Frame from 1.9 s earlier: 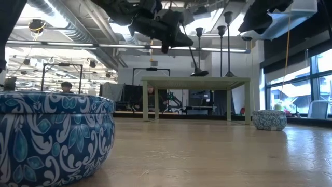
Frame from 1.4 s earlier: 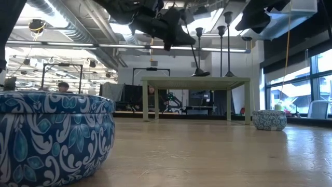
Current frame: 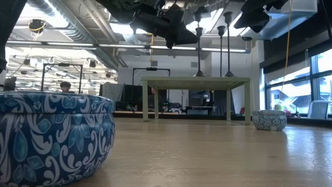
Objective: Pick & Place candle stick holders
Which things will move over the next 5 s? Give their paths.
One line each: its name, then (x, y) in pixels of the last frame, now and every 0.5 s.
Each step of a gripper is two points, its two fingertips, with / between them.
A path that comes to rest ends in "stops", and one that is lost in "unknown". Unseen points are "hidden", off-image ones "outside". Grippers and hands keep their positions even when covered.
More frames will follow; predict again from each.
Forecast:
robot's left gripper: (197, 41)/(198, 39) (185, 37)/(186, 35) (138, 24)/(136, 20) (110, 10)/(107, 7) (83, 53)/(79, 50) (82, 77)/(79, 75) (80, 86)/(73, 83) (75, 106)/(59, 103) (85, 113)/(68, 111) (99, 107)/(82, 104) (105, 106)/(91, 101)
robot's right gripper: (243, 12)/(235, 27) (230, 0)/(224, 16) (215, 26)/(213, 37) (220, 27)/(213, 39) (217, 21)/(210, 35) (213, 16)/(205, 29) (213, 15)/(205, 28) (213, 15)/(205, 28) (213, 16)/(204, 27) (212, 14)/(202, 24) (210, 11)/(201, 21)

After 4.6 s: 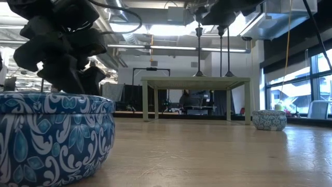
robot's left gripper: (101, 105)/(85, 102) (104, 109)/(90, 104) (111, 108)/(94, 102) (89, 112)/(69, 107) (84, 114)/(64, 109) (81, 113)/(63, 107) (80, 113)/(61, 107) (73, 108)/(51, 103) (65, 110)/(44, 108) (64, 112)/(41, 110) (60, 116)/(35, 115)

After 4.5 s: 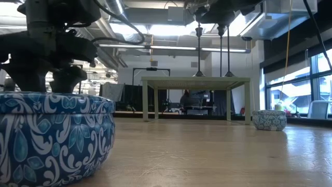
pink glass candle holder: hidden hidden hidden hidden hidden (168, 68) (177, 72) (176, 73) stops
robot's left gripper: (64, 112)/(41, 110) (60, 116)/(35, 115) (59, 117)/(35, 117) (113, 70)/(101, 72) (152, 48)/(152, 49) (168, 67)/(171, 69) (176, 74)/(179, 76) (174, 75)/(177, 78) (177, 73)/(180, 75) (175, 66)/(179, 66) (159, 35)/(159, 25)
robot's right gripper: (211, 12)/(201, 21) (211, 12)/(201, 21) (211, 12)/(201, 21) (210, 13)/(201, 22) (209, 14)/(200, 23) (208, 13)/(201, 23) (209, 14)/(201, 24) (209, 14)/(201, 24) (209, 14)/(201, 24) (208, 13)/(201, 23) (202, 13)/(198, 23)

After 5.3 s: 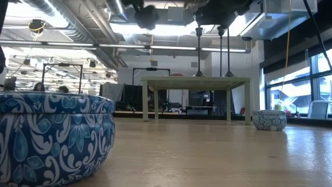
dark blue floral candle tin: (46, 139) (46, 139) (46, 139) (46, 139) (46, 139) (43, 139) (41, 139) (45, 140) (56, 139) (69, 138) (131, 83)
robot's left gripper: (152, 29)/(140, 6) (125, 14)/outside (124, 67)/(79, 39) (110, 55)/outside (100, 100)/outside (95, 123)/outside (99, 123)/outside (96, 125)/outside (110, 116)/(9, 93) (128, 134)/(44, 129) (155, 104)/(130, 76)
robot's right gripper: (202, 13)/(198, 23) (205, 17)/(201, 28) (211, 27)/(207, 37) (210, 25)/(206, 36) (209, 23)/(205, 34) (209, 23)/(205, 34) (209, 23)/(205, 34) (209, 23)/(205, 34) (209, 23)/(205, 34) (209, 23)/(205, 34) (212, 28)/(209, 39)

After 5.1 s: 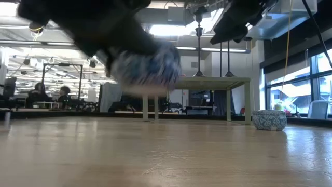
dark blue floral candle tin: (146, 69) (169, 25) (173, 53) (175, 68) (176, 70) stops
robot's left gripper: (166, 82)/(154, 52) (172, 31)/(178, 16) (169, 61)/(177, 56) (174, 70)/(182, 66) (178, 74)/(184, 70) (179, 71)/(186, 68) (174, 39)/(179, 32) (151, 19)/(152, 9) (148, 32)/(148, 22) (149, 32)/(149, 21) (150, 30)/(150, 17)
robot's right gripper: (215, 32)/(212, 43) (216, 32)/(213, 43) (216, 31)/(212, 43) (216, 31)/(212, 43) (216, 31)/(212, 43) (216, 31)/(212, 43) (209, 21)/(206, 35) (203, 30)/(205, 40) (242, 63)/(243, 72) (257, 96)/(269, 96) (255, 113)/(272, 111)

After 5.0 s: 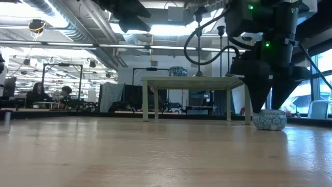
robot's right gripper: (255, 113)/(272, 111) (256, 114)/(272, 112) (251, 107)/(264, 106) (257, 105)/(268, 103) (251, 105)/(263, 102) (246, 104)/(257, 100) (250, 105)/(257, 101) (260, 107)/(269, 106) (254, 113)/(269, 113) (254, 115)/(269, 114) (255, 115)/(267, 114)

